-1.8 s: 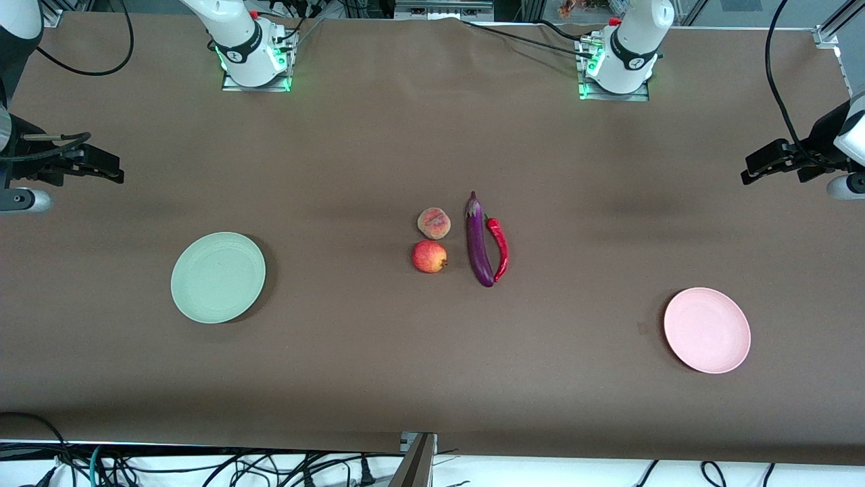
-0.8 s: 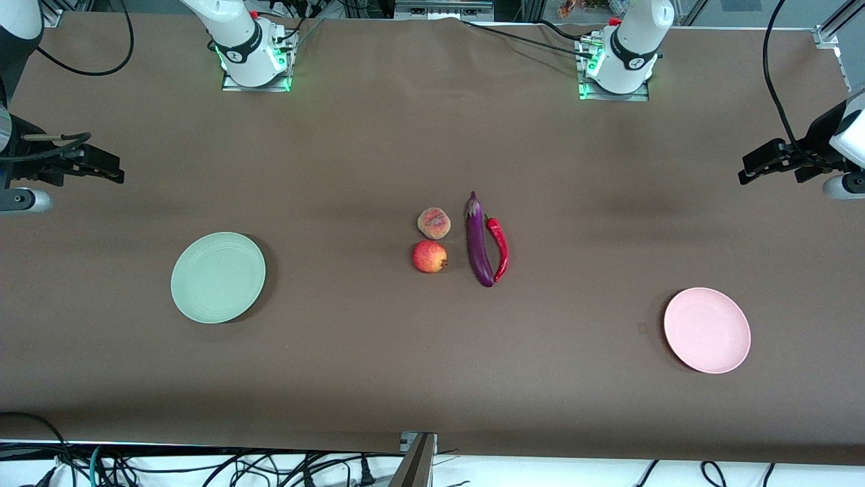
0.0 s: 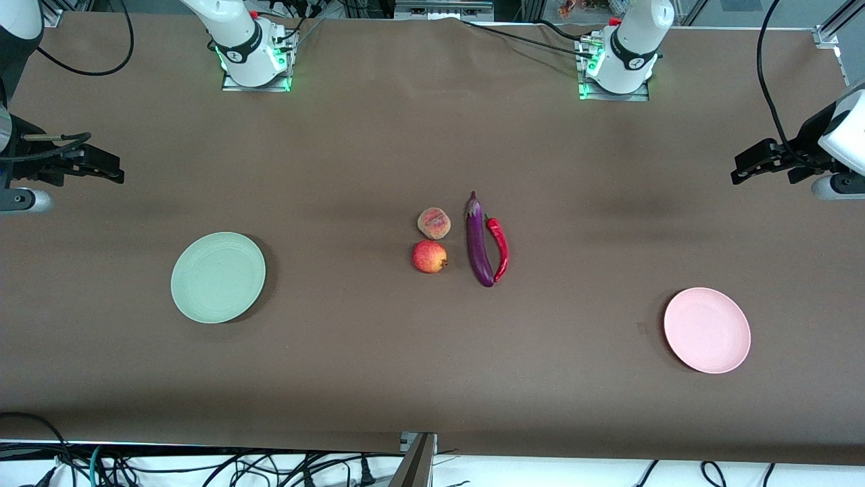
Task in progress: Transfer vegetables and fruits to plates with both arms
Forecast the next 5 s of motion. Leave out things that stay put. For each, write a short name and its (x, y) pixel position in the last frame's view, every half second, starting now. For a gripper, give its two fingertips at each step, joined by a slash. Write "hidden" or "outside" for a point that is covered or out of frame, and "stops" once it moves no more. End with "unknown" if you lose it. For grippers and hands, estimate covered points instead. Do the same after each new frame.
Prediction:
red chili pepper: (501, 249) (501, 249) (501, 249) (501, 249) (501, 249) (501, 249) (502, 249) (522, 252) (599, 265) (684, 289) (719, 320)
robot's left gripper: (735, 179)/(787, 178) (694, 180)/(746, 184) (605, 198)/(646, 205) (537, 225)/(573, 226) (503, 247)/(537, 242) (496, 248)/(524, 243) (497, 245)/(511, 243) (513, 245)/(519, 243) (595, 261)/(601, 259) (686, 280)/(692, 279) (720, 324)/(726, 323)
robot's right gripper: (65, 181)/(120, 179) (65, 181)/(120, 179) (66, 181)/(121, 179) (70, 185)/(125, 182) (110, 215)/(162, 210) (154, 233)/(202, 224) (190, 240)/(236, 236) (278, 252)/(320, 257) (371, 245)/(407, 255) (404, 222)/(440, 231) (414, 217)/(448, 224)

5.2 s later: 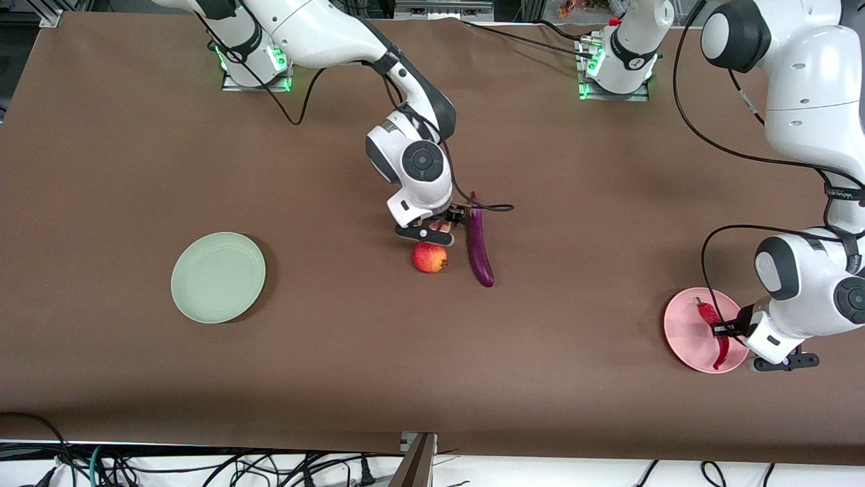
purple eggplant: (477, 242) (477, 242) (477, 242) (477, 242) (477, 242) (479, 243) (483, 245) (486, 247) (564, 265) (646, 284) (698, 298)
pinkish peach: (434, 223) (434, 223) (434, 223) (389, 241) (289, 264) (219, 278) (211, 281) (203, 284) stops
red pomegranate: (430, 257) (430, 257) (430, 257) (427, 269) stops
robot's left gripper: (715, 333)/(722, 332) (720, 343)/(747, 340) (733, 321)/(774, 318) (687, 280)/(725, 275) (568, 245)/(607, 237) (484, 234)/(519, 224) (462, 235)/(492, 232) (476, 242)/(489, 241) (545, 255)/(558, 253) (655, 273)/(669, 274) (690, 301)/(704, 306)
robot's right gripper: (419, 216)/(454, 223) (418, 219)/(452, 226) (420, 223)/(449, 228) (383, 230)/(416, 235) (263, 265)/(300, 261) (176, 285)/(210, 276) (185, 289)/(217, 280) (186, 289)/(217, 280) (188, 295)/(225, 285) (293, 269)/(333, 265) (375, 265)/(414, 266)

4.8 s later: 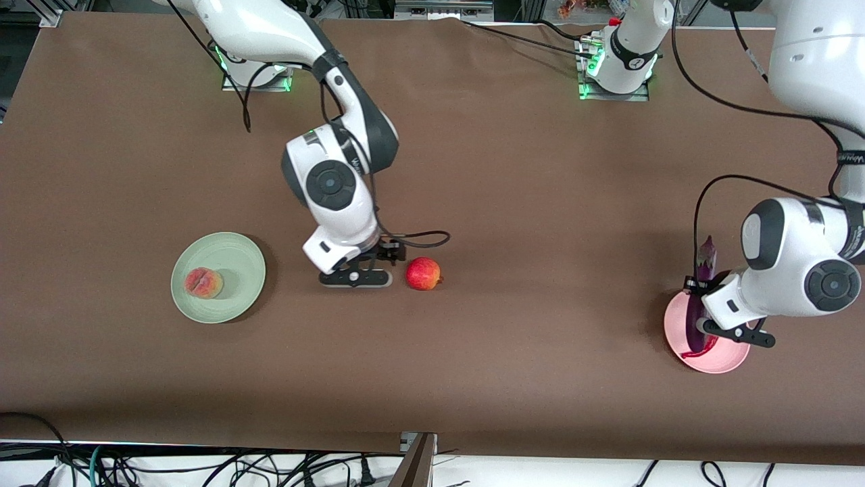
red pomegranate: (423, 273) (423, 273) (423, 273) (423, 273) (423, 273) (423, 273) hidden hidden (264, 276) (238, 272) (232, 272)
robot's left gripper: (689, 289)/(703, 293) (696, 303)/(710, 308) (697, 303)/(730, 314) (717, 304)/(762, 313) (737, 250)/(787, 244) (718, 187)/(769, 183) (730, 169)/(782, 164) (732, 169)/(784, 164) (732, 170)/(784, 165) (741, 170)/(793, 164) (741, 170)/(793, 164)
robot's right gripper: (351, 262)/(391, 262) (396, 273)/(433, 274) (402, 282)/(438, 283) (406, 280)/(441, 280) (407, 283)/(442, 282) (411, 286)/(440, 285) (394, 290)/(424, 289) (316, 291)/(348, 285) (247, 293)/(277, 283) (224, 287)/(253, 275) (219, 289)/(247, 277)

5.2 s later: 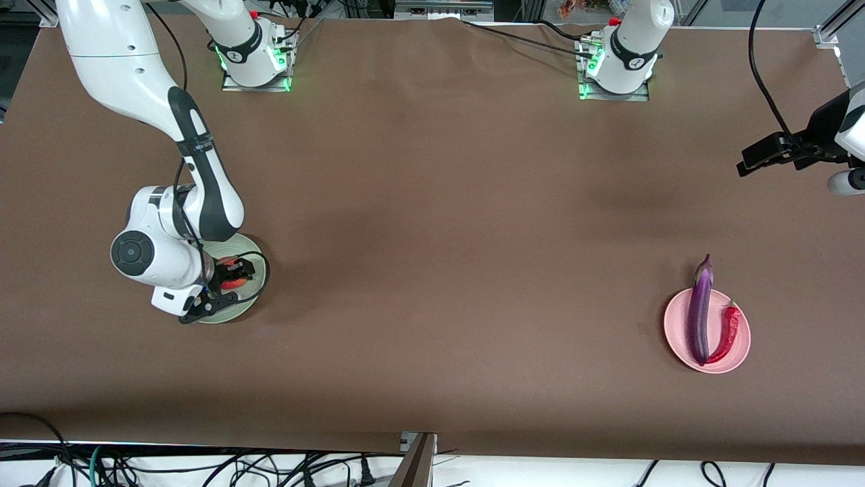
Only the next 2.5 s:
robot's right gripper: (218, 289)/(247, 277) (188, 288)/(227, 272) (148, 268)/(192, 252) (125, 231)/(175, 224) (88, 189)/(140, 184) (79, 165)/(134, 161)

